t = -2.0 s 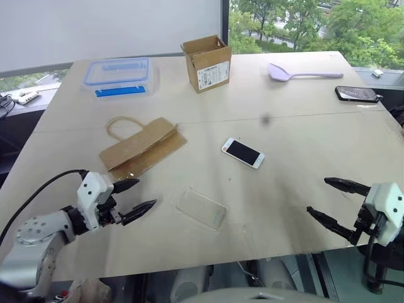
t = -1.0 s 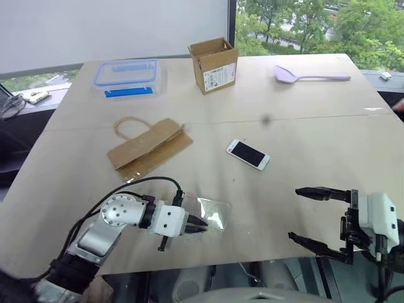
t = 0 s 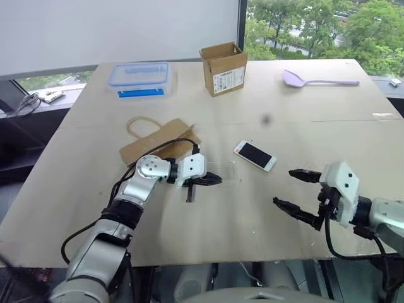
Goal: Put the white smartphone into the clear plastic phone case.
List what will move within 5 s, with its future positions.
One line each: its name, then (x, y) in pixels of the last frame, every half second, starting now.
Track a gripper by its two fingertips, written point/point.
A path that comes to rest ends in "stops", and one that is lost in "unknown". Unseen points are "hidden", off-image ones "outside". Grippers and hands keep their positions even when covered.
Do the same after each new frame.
white smartphone: (255, 156) (248, 154) (248, 153) (248, 153) (215, 167) (212, 172) (211, 175) (211, 176) (211, 176) (208, 178) (208, 178)
clear plastic phone case: (213, 173) (208, 173) (207, 172) (206, 173) (206, 173) (205, 175) (205, 177) (205, 177) (205, 177) (203, 179) (201, 179)
left gripper: (222, 182)/(222, 179) (229, 194)/(224, 166) (203, 192)/(189, 163) (196, 191)/(181, 162) (184, 201)/(169, 175) (180, 206)/(165, 181) (179, 206)/(165, 181) (176, 206)/(162, 182) (169, 198)/(163, 189) stops
right gripper: (273, 199)/(288, 172) (267, 175)/(282, 153) (243, 163)/(257, 145) (246, 164)/(256, 148) (219, 179)/(222, 155) (217, 183)/(216, 161) (217, 184)/(214, 163) (208, 175)/(203, 152) (196, 177)/(196, 174) (193, 179)/(192, 175) (186, 177)/(185, 174)

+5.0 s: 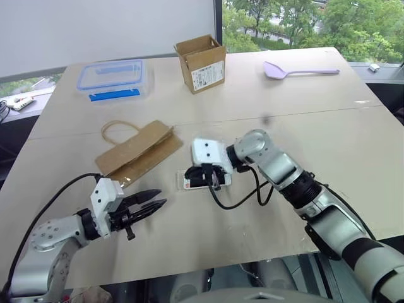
white smartphone: (208, 178) (208, 178) (207, 180) (206, 180) (205, 180) (205, 178) (202, 173) stops
left gripper: (167, 199)/(162, 191) (165, 204)/(160, 194) (171, 196)/(165, 187) (174, 191)/(169, 184) (174, 195)/(169, 188) (172, 197)/(167, 189) (170, 197)/(165, 189) stops
right gripper: (186, 177)/(185, 174) (190, 180)/(189, 176) (187, 182)/(186, 178) (189, 183)/(188, 179) (203, 187)/(202, 184) (208, 191)/(207, 188) (205, 186)/(204, 183) (204, 174)/(203, 170) (195, 172)/(193, 169) (187, 179)/(186, 176) (187, 185)/(186, 182)

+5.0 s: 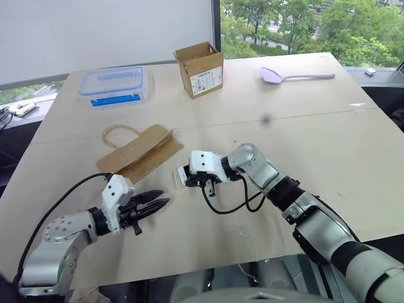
left gripper: (170, 199)/(164, 191) (170, 196)/(165, 189) (170, 197)/(165, 189) (170, 197)/(165, 189) (172, 193)/(167, 185) (175, 186)/(169, 179) (171, 190)/(165, 183) stops
right gripper: (187, 185)/(186, 182) (178, 165)/(177, 162) (187, 155)/(186, 152) (187, 152)/(186, 149) (189, 161)/(189, 159) (202, 191)/(201, 188) (191, 184)/(190, 181) (185, 172)/(184, 168) (188, 172)/(187, 169) (187, 175)/(187, 172) (194, 169)/(194, 166)

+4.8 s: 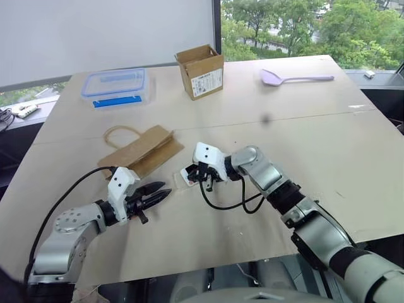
right gripper: (189, 179)/(188, 175) (203, 154)/(202, 151) (212, 144)/(211, 141) (213, 153)/(213, 149) (216, 154)/(214, 151) (214, 152)/(213, 149) (211, 151)/(211, 149) (212, 150)/(212, 147) (196, 161)/(196, 158) (188, 163)/(188, 160) (194, 153)/(194, 149)

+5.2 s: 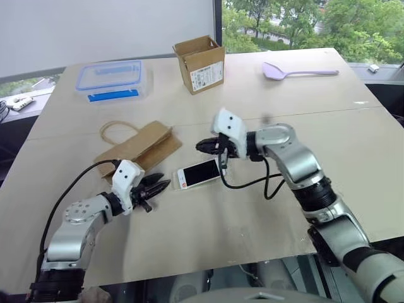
white smartphone: (201, 173) (204, 172) (206, 173) (209, 173) (232, 175) (250, 177) (252, 182) (252, 182) (252, 184) (250, 186) (246, 185)
clear plastic phone case: (198, 175) (201, 174) (205, 174) (209, 174) (232, 176) (251, 178) (252, 183) (252, 183) (252, 184) (250, 186) (246, 186)
left gripper: (171, 181)/(164, 174) (176, 179)/(169, 172) (181, 177)/(174, 171) (186, 176)/(179, 169) (208, 177)/(204, 169) (226, 179)/(223, 170) (222, 184)/(218, 174) (217, 187)/(213, 177) stops
right gripper: (196, 148)/(196, 145) (213, 155)/(213, 152) (223, 165)/(223, 162) (233, 174)/(233, 171) (257, 179)/(257, 176) (275, 182)/(275, 179) (277, 170)/(278, 167) (263, 177)/(263, 174) (260, 179)/(260, 176) (257, 183)/(257, 180) (252, 184)/(252, 181)

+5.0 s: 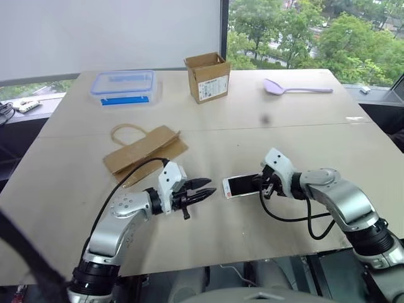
left gripper: (217, 189)/(211, 180) (217, 188)/(211, 180) (221, 189)/(217, 181) (224, 189)/(220, 180) (227, 189)/(223, 180) (221, 190)/(216, 181) (221, 189)/(217, 181) (218, 189)/(214, 180) (213, 186)/(209, 177) (214, 186)/(211, 178) (213, 184)/(212, 182)
right gripper: (252, 184)/(252, 181) (254, 182)/(254, 179) (275, 169)/(275, 165) (278, 174)/(278, 171) (276, 179)/(276, 176) (273, 182)/(273, 179) (269, 180)/(270, 177) (272, 180)/(272, 176) (255, 174)/(255, 171) (253, 179)/(253, 176) (251, 183)/(251, 180)

